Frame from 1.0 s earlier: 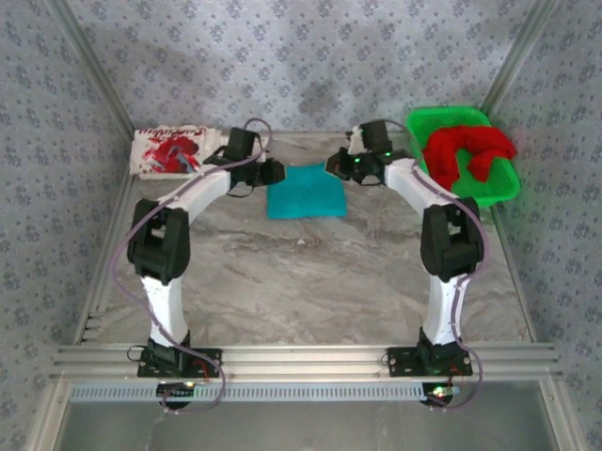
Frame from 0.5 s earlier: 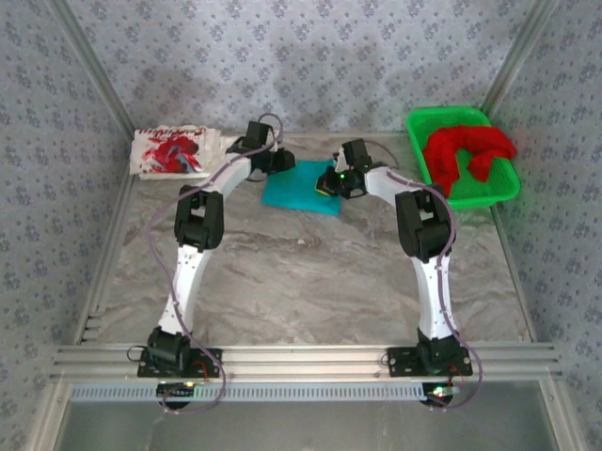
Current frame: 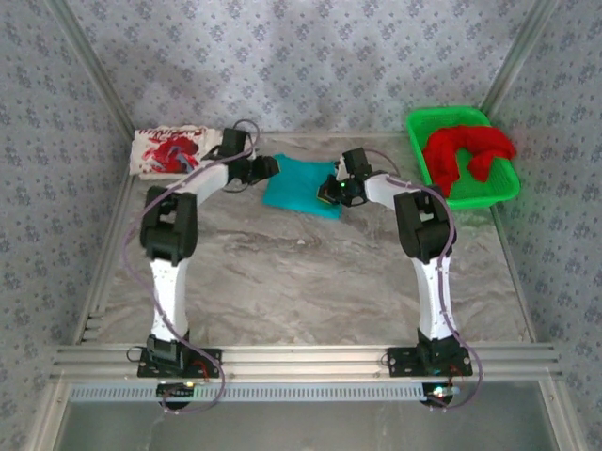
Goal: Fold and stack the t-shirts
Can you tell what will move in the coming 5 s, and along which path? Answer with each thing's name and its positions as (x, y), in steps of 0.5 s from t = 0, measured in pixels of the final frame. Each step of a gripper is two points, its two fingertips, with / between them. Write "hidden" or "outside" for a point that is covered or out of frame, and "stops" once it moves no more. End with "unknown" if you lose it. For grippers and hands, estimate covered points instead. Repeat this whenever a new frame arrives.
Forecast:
teal t-shirt: (304, 187) (318, 205) (330, 219) (335, 220) (337, 220) (337, 218) (337, 217) (311, 210) (274, 195) (242, 166) (218, 151)
robot's left gripper: (268, 170)/(276, 162) (266, 214)/(277, 202) (264, 218)/(278, 201) (278, 219)/(293, 204) (291, 221)/(307, 206) (305, 221)/(321, 209) (321, 215)/(323, 213) (294, 210)/(296, 209) (251, 180)/(253, 180) (224, 144)/(226, 144) (196, 114)/(198, 114)
robot's right gripper: (319, 193)/(320, 193) (342, 224)/(343, 224) (315, 204)/(315, 205) (332, 215)/(332, 215) (360, 224)/(360, 224) (356, 223)/(357, 223) (354, 221)/(354, 221) (351, 212)/(358, 216) (358, 184)/(369, 190) (360, 186)/(371, 192) (361, 192)/(373, 198)

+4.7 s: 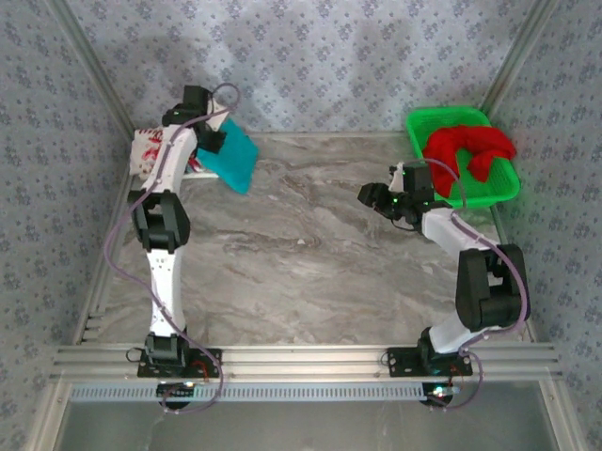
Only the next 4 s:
teal t-shirt: (229, 154) (211, 149) (193, 143) (185, 147) stops
robot's left gripper: (211, 136)/(213, 136) (191, 114)/(192, 114) (169, 132)/(171, 131) (130, 135)/(158, 122) (94, 173)/(120, 147) (153, 244)/(180, 226) (161, 226)/(188, 210) (170, 218)/(196, 205) (170, 215)/(197, 203)
robot's right gripper: (361, 190)/(372, 196) (361, 193)/(372, 199) (362, 197)/(374, 204) (355, 187)/(368, 194) (362, 181)/(390, 186) (409, 217)/(444, 224) (409, 213)/(443, 217) (405, 208)/(438, 209) (405, 208)/(438, 210)

